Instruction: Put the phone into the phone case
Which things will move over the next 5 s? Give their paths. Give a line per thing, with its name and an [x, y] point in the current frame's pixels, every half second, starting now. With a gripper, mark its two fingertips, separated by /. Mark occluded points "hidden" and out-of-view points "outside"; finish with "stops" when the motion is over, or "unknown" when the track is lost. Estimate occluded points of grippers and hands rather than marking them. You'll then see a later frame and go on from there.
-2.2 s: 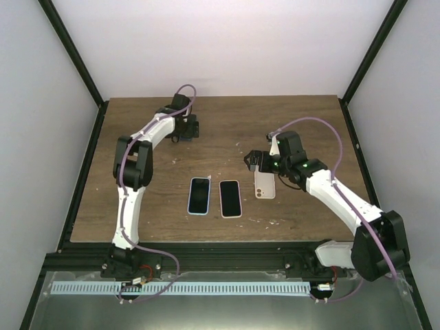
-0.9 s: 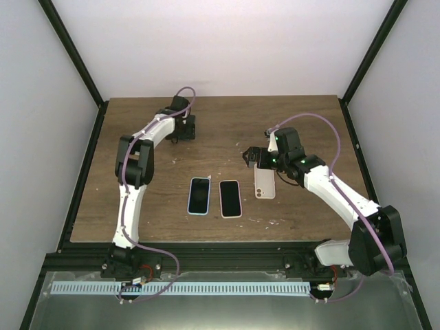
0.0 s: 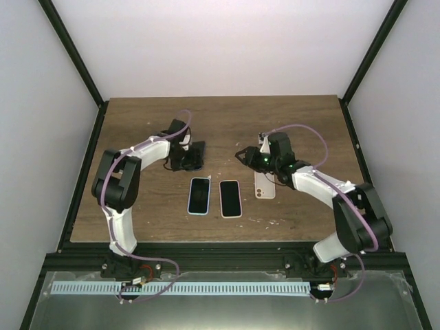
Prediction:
dark blue phone: [197, 155] [201, 157] [205, 158] [207, 158] [208, 159] [214, 159] [242, 159] [266, 167] [267, 175] [265, 177] [263, 178]
robot's left gripper: [186, 167]/[202, 163] [195, 170]/[210, 164] [198, 170]/[212, 164] [199, 171]/[213, 165] [200, 172]/[213, 166] [198, 168]/[215, 160] [200, 164]/[216, 158] [220, 176]/[235, 173] [234, 178]/[248, 175] [239, 180]/[252, 176] [243, 180]/[254, 176]
robot's right gripper: [236, 155]/[243, 159] [220, 151]/[227, 156] [213, 153]/[218, 157] [212, 154]/[215, 157] [211, 158]/[213, 159] [214, 159]/[216, 159] [247, 159]/[249, 159] [275, 167]/[276, 167] [271, 174]/[273, 174] [268, 176]/[270, 177] [265, 177]/[268, 178]

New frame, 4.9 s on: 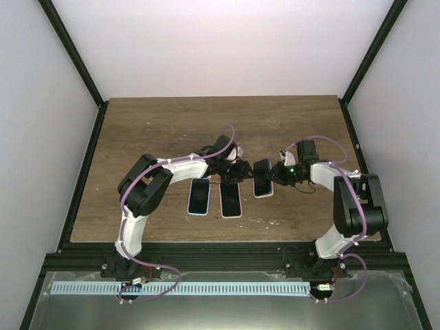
dark blue phone: [263, 177] [265, 179] [265, 180] [264, 180] [261, 180] [261, 180] [256, 181] [253, 183] stops
beige phone case: [263, 180] [265, 181] [265, 181] [264, 181] [261, 181] [261, 181] [256, 183] [253, 184] stops
robot's left gripper: [243, 180]/[254, 175] [244, 181]/[255, 177] [246, 181]/[256, 177] [247, 180]/[257, 176] [249, 181]/[256, 177] [249, 180]/[255, 177] [245, 181]/[252, 177] [243, 181]/[246, 179] [242, 181]/[247, 179] [241, 183]/[246, 181] [241, 185]/[246, 182]
robot's right gripper: [265, 176]/[267, 177] [267, 177]/[273, 180] [272, 176]/[276, 178] [272, 178]/[275, 178] [268, 178]/[269, 178] [263, 179]/[272, 183] [257, 180]/[265, 184] [255, 180]/[262, 188] [256, 174]/[261, 183] [252, 176]/[256, 183] [254, 182]/[256, 184]

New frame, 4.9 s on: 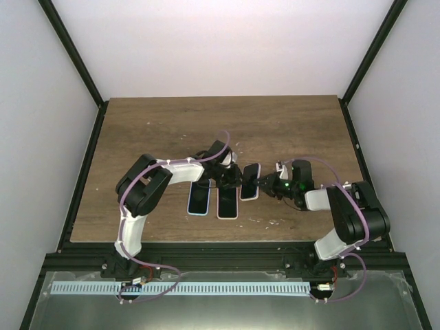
dark blue phone: [250, 181] [250, 179] [241, 171] [242, 172] [243, 175] [244, 176] [245, 175] [245, 173] [244, 167] [243, 165] [241, 174]
beige phone case: [250, 182] [250, 179] [241, 171] [242, 172] [243, 175] [244, 176] [245, 175] [245, 173] [244, 167] [243, 165] [241, 174]
robot's left gripper: [241, 184]/[246, 182] [235, 169]/[245, 165] [229, 172]/[238, 166] [240, 170]/[241, 169] [242, 172]/[243, 171] [244, 172]/[244, 172] [245, 171]/[245, 171] [245, 167]/[245, 167] [244, 167]/[244, 167] [243, 159]/[244, 159] [240, 165]/[241, 165]
robot's right gripper: [254, 182]/[256, 183] [254, 180]/[256, 181] [250, 173]/[250, 173] [247, 174]/[248, 175] [250, 180]/[250, 180] [251, 183]/[251, 183] [252, 182]/[252, 182] [252, 185]/[252, 185] [252, 185]/[252, 185] [250, 190]/[250, 191] [251, 187]/[253, 187]

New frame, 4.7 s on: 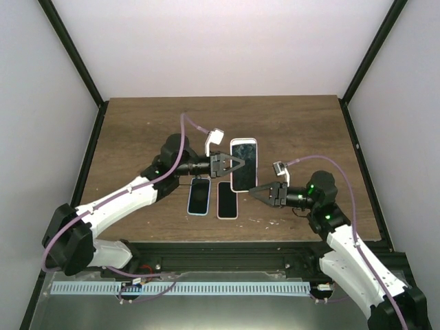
dark blue phone: [243, 165] [239, 181] [235, 197] [237, 194] [239, 190] [241, 185] [242, 178] [241, 173] stops
beige phone case: [243, 165] [239, 181] [235, 197] [237, 194] [239, 190] [241, 185] [242, 178] [241, 173] stops
robot's left gripper: [243, 161]/[244, 162] [239, 178]/[240, 179] [236, 193]/[237, 194] [239, 191]/[239, 192] [240, 190]/[240, 190] [241, 182]/[242, 182] [243, 174]/[244, 174] [241, 168]/[242, 168] stops
robot's right gripper: [250, 191]/[250, 192] [252, 179]/[255, 176] [246, 177]/[250, 176] [248, 176]/[249, 176] [247, 181]/[248, 181] [247, 182]/[247, 182] [246, 187]/[245, 187] [250, 192]/[249, 189] [251, 192]/[251, 191] [253, 192]/[252, 191] [255, 193]/[254, 192]

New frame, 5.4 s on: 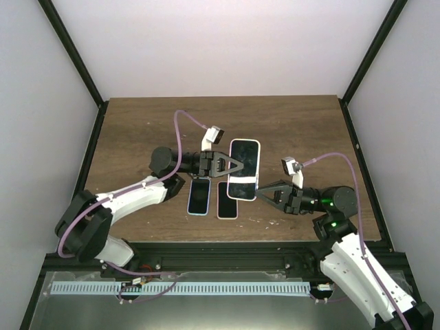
dark blue phone: [243, 170] [243, 170] [247, 173] [244, 169] [240, 168] [237, 169] [234, 170] [225, 170] [184, 173] [172, 182] [170, 188]
beige phone case: [243, 170] [243, 170] [247, 173] [244, 169] [240, 168] [237, 169] [234, 170] [225, 170] [184, 173] [172, 182] [170, 188]
robot's left gripper: [244, 164]/[243, 164] [244, 165]/[243, 165] [248, 168]/[248, 169] [245, 165]/[244, 165] [239, 163]/[239, 164] [236, 163]/[237, 164] [235, 167]/[236, 168] [227, 165]/[228, 165] [183, 169]/[184, 168] [172, 180]/[173, 179] [160, 190]/[169, 180]
robot's right gripper: [256, 193]/[255, 192] [258, 193]/[256, 192] [261, 198]/[259, 197] [259, 194]/[255, 190] [250, 187]/[250, 186] [247, 186]/[247, 186] [246, 188]/[246, 189] [245, 190]/[247, 190] [246, 191]/[251, 189] stops

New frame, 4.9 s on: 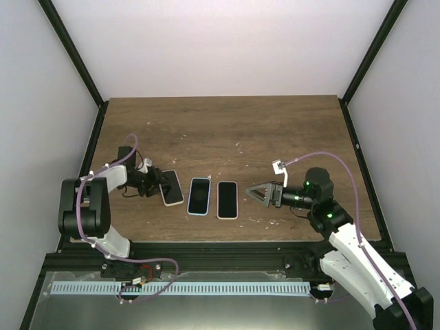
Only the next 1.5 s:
robot's left gripper: [162, 188]/[170, 181] [142, 178]/[160, 164] [143, 153]/[159, 145] [141, 142]/[154, 143]
robot's right gripper: [245, 191]/[252, 189] [249, 173]/[262, 173] [268, 139]/[290, 144] [293, 128]/[317, 130]

